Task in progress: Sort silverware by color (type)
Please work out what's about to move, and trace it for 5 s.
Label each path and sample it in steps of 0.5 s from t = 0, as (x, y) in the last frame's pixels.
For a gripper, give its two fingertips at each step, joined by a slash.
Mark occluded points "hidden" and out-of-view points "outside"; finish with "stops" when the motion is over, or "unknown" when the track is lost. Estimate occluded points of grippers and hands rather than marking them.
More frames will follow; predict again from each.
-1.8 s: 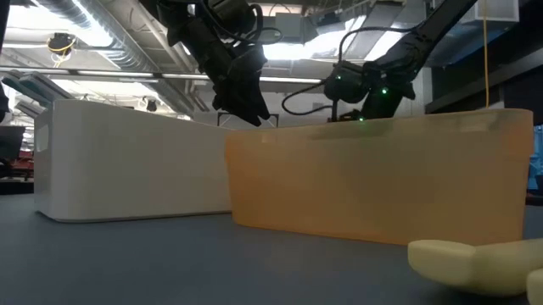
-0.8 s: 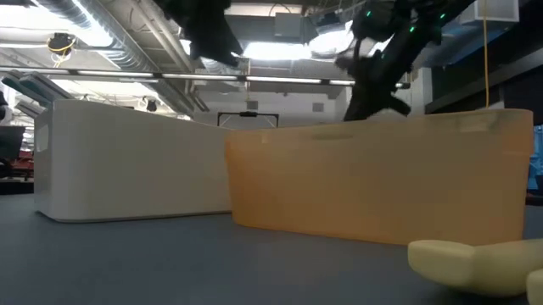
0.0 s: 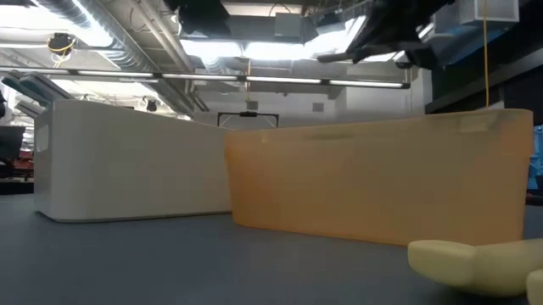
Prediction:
robot's left gripper: (231, 33)/(229, 19) (229, 22)/(224, 6) (227, 17)/outside (227, 18)/(221, 0) (227, 18)/(221, 1) (227, 18)/(221, 1) (227, 18)/(221, 1) (227, 18)/(221, 1) (205, 27)/(196, 7) (148, 8)/outside outside
robot's right gripper: (351, 52)/(352, 53) (344, 59)/(344, 60) (347, 119)/(348, 120) (351, 137)/(352, 139) (350, 137)/(353, 140) (357, 144)/(361, 146) (357, 144)/(360, 146) (351, 139)/(366, 151) (350, 138)/(367, 151) (348, 136)/(365, 149) (346, 114)/(361, 128)

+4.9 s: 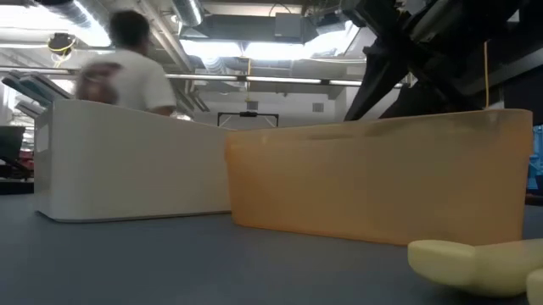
robot's right gripper: (347, 121)/(362, 134) (345, 100)/(359, 114) (345, 100)/(359, 114) (345, 101)/(359, 114) (347, 102)/(360, 116) (347, 102)/(360, 116) (347, 102)/(360, 115) (347, 102)/(360, 116) (347, 102)/(360, 116) (349, 98)/(362, 111) (373, 67)/(383, 80)

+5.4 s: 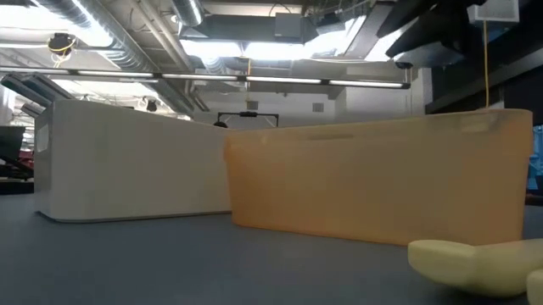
white plastic bin: (143, 161) (143, 161) (143, 161) (143, 161) (145, 161) (150, 161) (160, 162) stops
translucent orange bin: (382, 179) (382, 179) (382, 179) (382, 179) (387, 179) (399, 179) stops
cream plastic utensil: (479, 266) (479, 266) (479, 266) (479, 266) (484, 268) (495, 272) (499, 274) stops
dark plastic utensil: hidden hidden hidden (352, 44) (372, 69) hidden hidden hidden hidden hidden hidden
robot's left gripper: outside outside outside (358, 28)/(353, 32) (358, 135)/(352, 139) (358, 155)/(352, 159) (356, 156)/(350, 161) (355, 156)/(349, 160) (360, 152)/(346, 163) (362, 149)/(345, 163) (361, 91)/(347, 105)
robot's right gripper: (380, 34)/(388, 49) (388, 7)/(393, 23) (392, 1)/(395, 18) outside/(399, 17) outside/(399, 18) outside/(399, 18) outside/(399, 18) outside/(399, 17) outside/(399, 17) outside/(399, 17) outside/(411, 10)

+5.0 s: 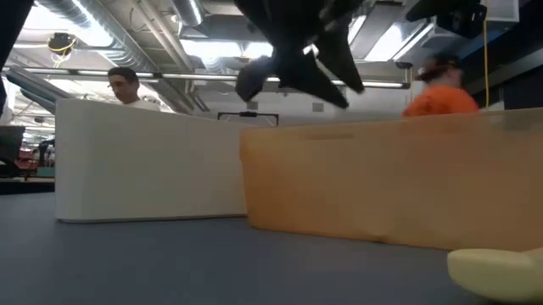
robot's left gripper: (361, 91)/(347, 105) (335, 30)/(326, 41) (303, 26)/(301, 24) (296, 15)/(295, 3) (296, 13)/(294, 2) (296, 14)/(294, 2) (296, 14)/(294, 3) (296, 14)/(294, 3) (296, 14)/(294, 3) outside outside
robot's right gripper: outside/(411, 10) outside outside outside outside outside outside outside outside outside outside

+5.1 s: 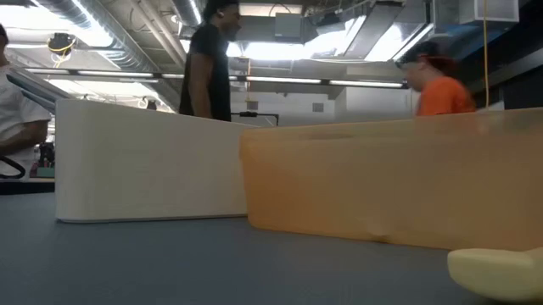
gray plastic utensil: hidden (435, 49) (386, 50) (305, 50) (230, 52) (183, 58) (149, 61) (150, 64) (143, 71) (112, 78) (81, 86)
robot's right gripper: outside outside outside outside outside (155, 10)/(155, 11) (147, 52)/(147, 52) (150, 57)/(150, 57) (151, 55)/(150, 57) (162, 60)/(162, 62) (244, 16)/(238, 21)

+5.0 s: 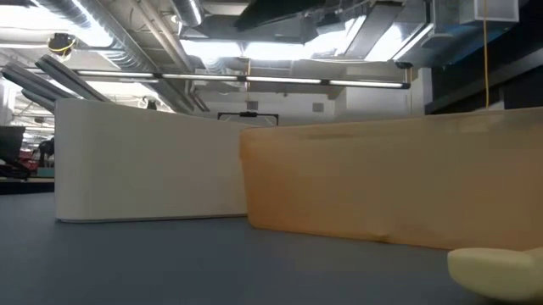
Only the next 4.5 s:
robot's left gripper: outside outside outside outside (533, 81)/outside (470, 67)/outside outside outside outside outside
robot's right gripper: (244, 16)/(238, 21) outside outside outside outside outside outside outside outside outside

